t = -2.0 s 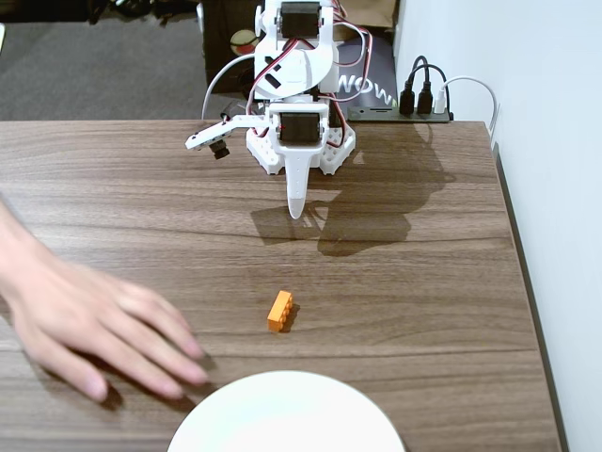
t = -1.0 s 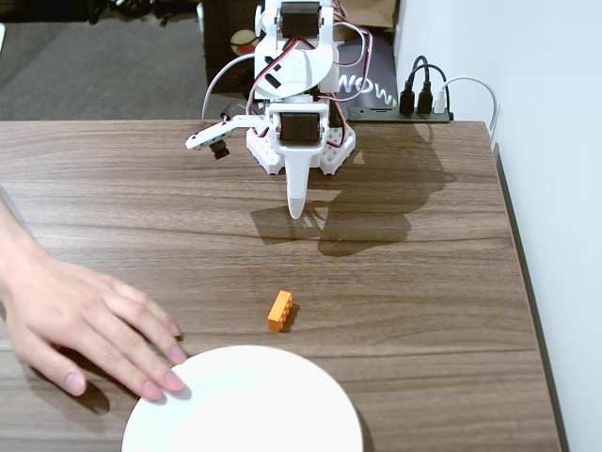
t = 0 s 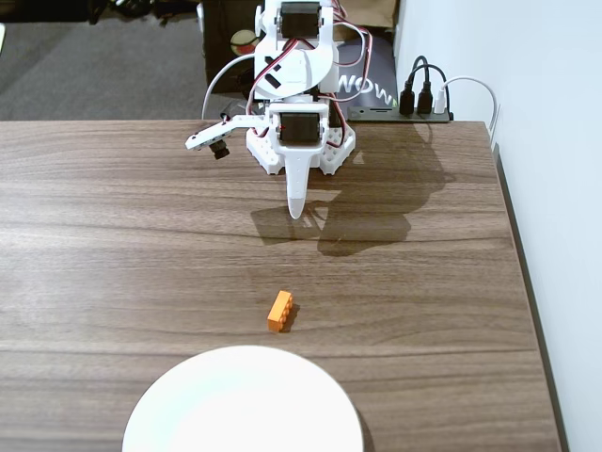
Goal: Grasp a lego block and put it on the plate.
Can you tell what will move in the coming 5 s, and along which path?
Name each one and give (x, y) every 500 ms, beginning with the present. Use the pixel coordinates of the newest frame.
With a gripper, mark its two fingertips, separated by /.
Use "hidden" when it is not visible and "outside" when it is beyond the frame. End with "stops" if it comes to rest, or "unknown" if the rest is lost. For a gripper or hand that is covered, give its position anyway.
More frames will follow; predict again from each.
gripper: (296, 217)/(296, 217) (296, 217)/(296, 217) (297, 217)/(297, 217) (288, 221)/(288, 221) (262, 222)/(262, 222) (260, 228)/(260, 228) (269, 244)/(269, 244) (275, 252)/(276, 252) (266, 267)/(266, 267) (271, 268)/(341, 280) (253, 287)/(330, 305)

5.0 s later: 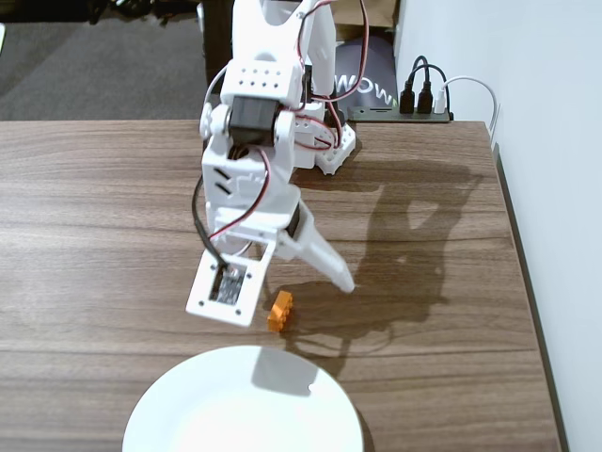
orange lego block: (280, 311) (280, 311) (280, 311) (280, 311) (275, 310) (267, 305) (251, 301) (236, 320) (229, 363) (246, 383) hidden
gripper: (253, 287)/(330, 305) (269, 307)/(344, 326) (271, 313)/(341, 331) (267, 318)/(313, 331) (266, 316)/(274, 319) (266, 314)/(272, 316) (244, 302)/(251, 304) (231, 328)/(239, 329) (224, 376)/(233, 377) (244, 396)/(252, 397) (244, 397)/(252, 398)

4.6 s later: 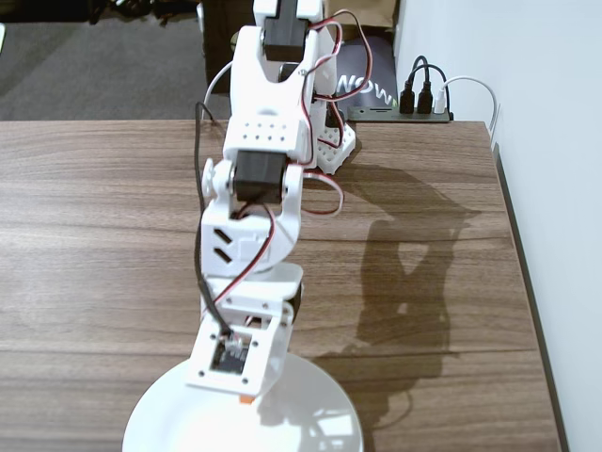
orange lego block: (249, 387) hidden hidden (248, 414) stops
gripper: (245, 396)/(253, 397) (240, 397)/(248, 398) (239, 397)/(259, 401) (240, 386)/(261, 391) (243, 339)/(264, 343) (251, 283)/(255, 283) (268, 253)/(268, 253) (274, 236)/(274, 236) (289, 229)/(289, 229) (301, 223)/(301, 223) (294, 218)/(294, 218)

